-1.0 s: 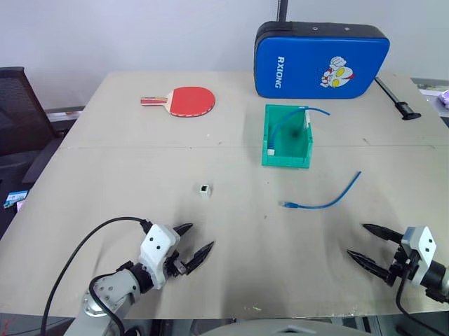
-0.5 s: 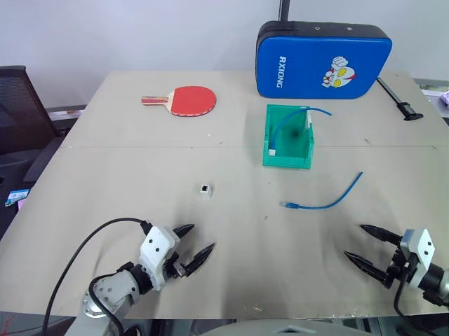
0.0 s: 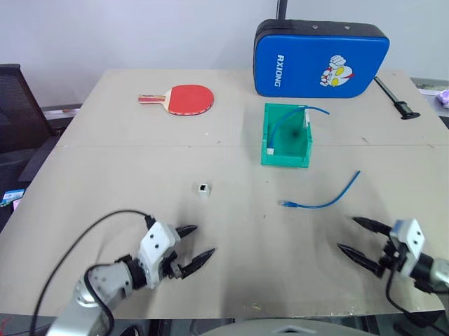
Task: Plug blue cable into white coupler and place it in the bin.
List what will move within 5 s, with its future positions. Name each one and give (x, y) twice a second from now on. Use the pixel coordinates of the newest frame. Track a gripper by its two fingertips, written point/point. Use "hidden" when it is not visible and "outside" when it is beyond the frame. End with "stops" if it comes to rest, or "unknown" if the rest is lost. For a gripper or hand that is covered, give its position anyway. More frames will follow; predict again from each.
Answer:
blue ethernet cable: (328, 201) (328, 201) (323, 200) (319, 200) (315, 196) (311, 190) (337, 157) (336, 144) (341, 140) (351, 142) (340, 146)
left gripper: (198, 227)/(215, 249) (213, 202)/(220, 238) (212, 196)/(220, 231) (235, 184)/(242, 215) (262, 183)/(265, 210) (271, 189)/(273, 198) (292, 173)/(294, 176) (300, 162)/(302, 166) (300, 156)/(305, 166) (244, 150)/(259, 163) (170, 180)/(193, 185)
right gripper: (352, 218)/(337, 244) (298, 192)/(289, 221) (280, 198)/(279, 203) (290, 186)/(283, 206) (323, 201)/(308, 224) (339, 212)/(321, 234) (318, 180)/(306, 193) (309, 151)/(302, 159) (308, 149)/(304, 153) (315, 152)/(312, 156) (309, 158)/(305, 162)

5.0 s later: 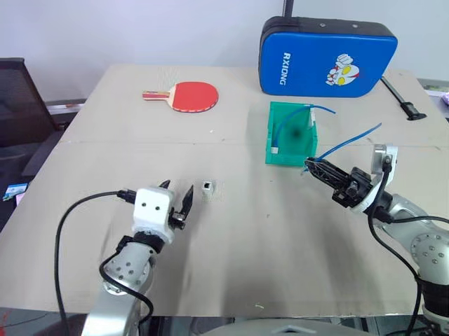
blue ethernet cable: (340, 146) (339, 148) (343, 147) (316, 112) (299, 103) (290, 100) (289, 101) (291, 103) (280, 104) (296, 90) (325, 63)
white coupler: (205, 190) (205, 190) (207, 188) (211, 167) (225, 151) (236, 148) (238, 149) (240, 151) (244, 157) (250, 145) (273, 117)
left gripper: (170, 180)/(193, 185) (191, 178)/(210, 183) (203, 185)/(220, 190) (211, 165)/(219, 167) (225, 150)/(233, 153) (236, 147)/(244, 150) (237, 147)/(246, 151) (239, 149)/(247, 153) (243, 154)/(250, 158) (241, 146)/(254, 153) (240, 127)/(261, 141)
right gripper: (309, 158)/(305, 162) (308, 161)/(304, 165) (309, 160)/(306, 165) (271, 138)/(267, 144) (250, 134)/(245, 141) (239, 130)/(234, 137) (239, 131)/(234, 137) (242, 134)/(237, 140) (245, 142)/(241, 147) (252, 125)/(247, 130) (278, 94)/(273, 99)

